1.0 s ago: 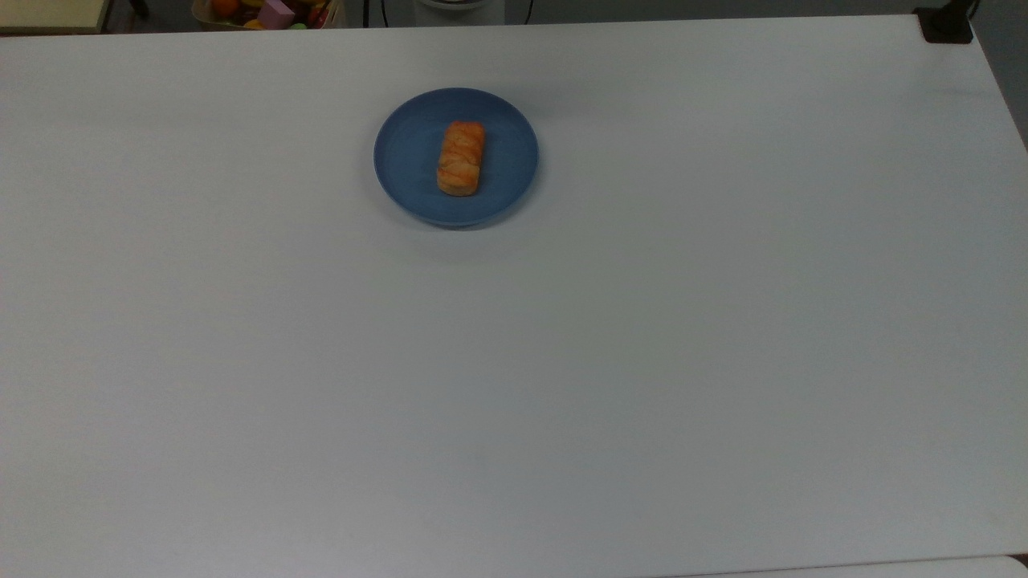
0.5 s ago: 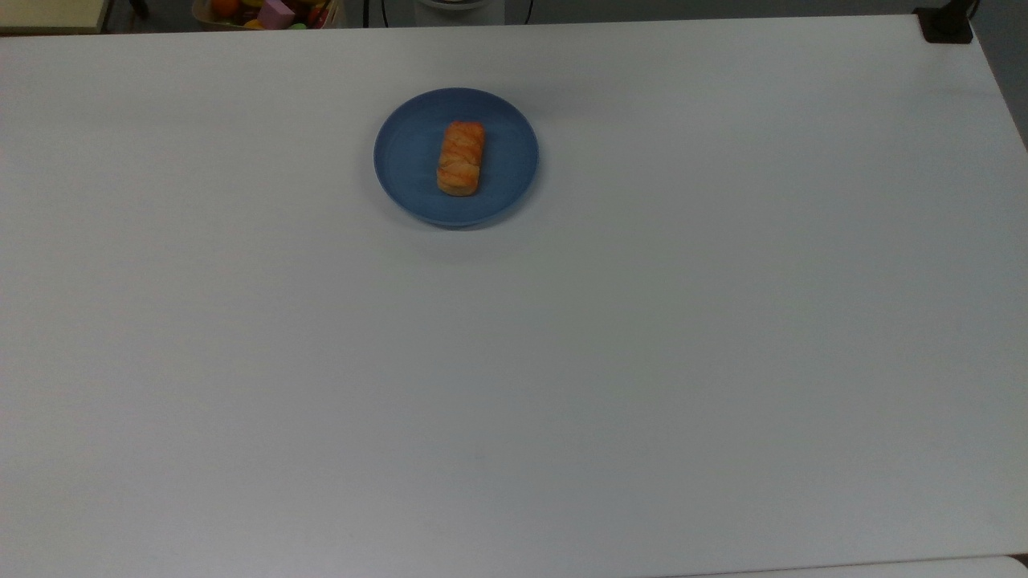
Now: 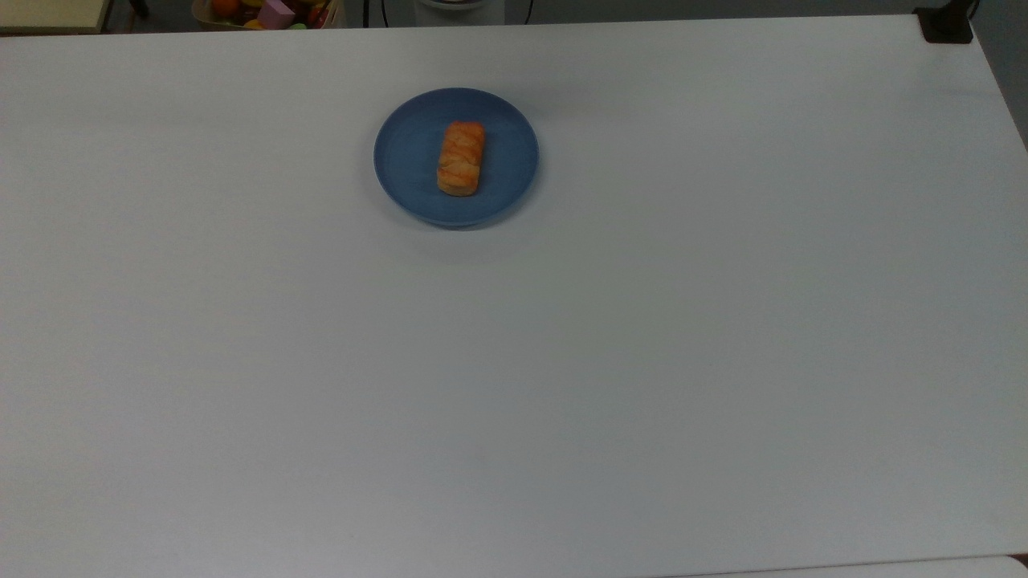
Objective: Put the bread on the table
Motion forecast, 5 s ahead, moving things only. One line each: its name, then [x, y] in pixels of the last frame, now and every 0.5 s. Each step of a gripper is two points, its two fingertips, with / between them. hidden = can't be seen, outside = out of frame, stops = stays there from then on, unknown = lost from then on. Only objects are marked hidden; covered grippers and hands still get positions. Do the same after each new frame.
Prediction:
golden bread roll: [461, 157] [461, 157] [461, 157] [461, 157] [461, 157] [461, 157] [456, 160] [455, 155] [444, 105] [422, 58] [425, 109]
black two-finger gripper: outside outside [391, 40]/[476, 45] [405, 105]/[480, 112] [417, 144]/[487, 152] [425, 158]/[485, 167] [438, 162]/[472, 167] [437, 153]/[471, 158] [424, 102]/[463, 107] [400, 57]/[444, 61] [403, 109]/[448, 112]

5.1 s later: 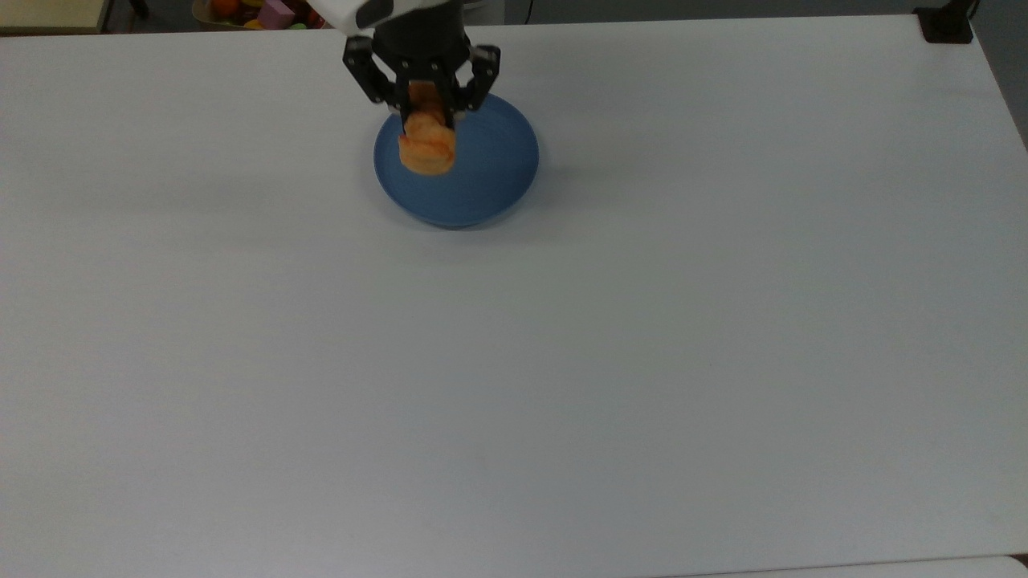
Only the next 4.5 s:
golden bread roll: [427, 125] [518, 231] [615, 302] [680, 341] [682, 368] [677, 376] stops
black two-finger gripper: [405, 125]/[450, 128] [495, 234]/[539, 232] [591, 310]/[634, 302] [657, 352]/[699, 340] [655, 375]/[704, 364] [646, 375]/[714, 365] [638, 361]/[723, 348] [599, 292]/[693, 283] [453, 149]/[549, 150] [339, 42]/[436, 48]

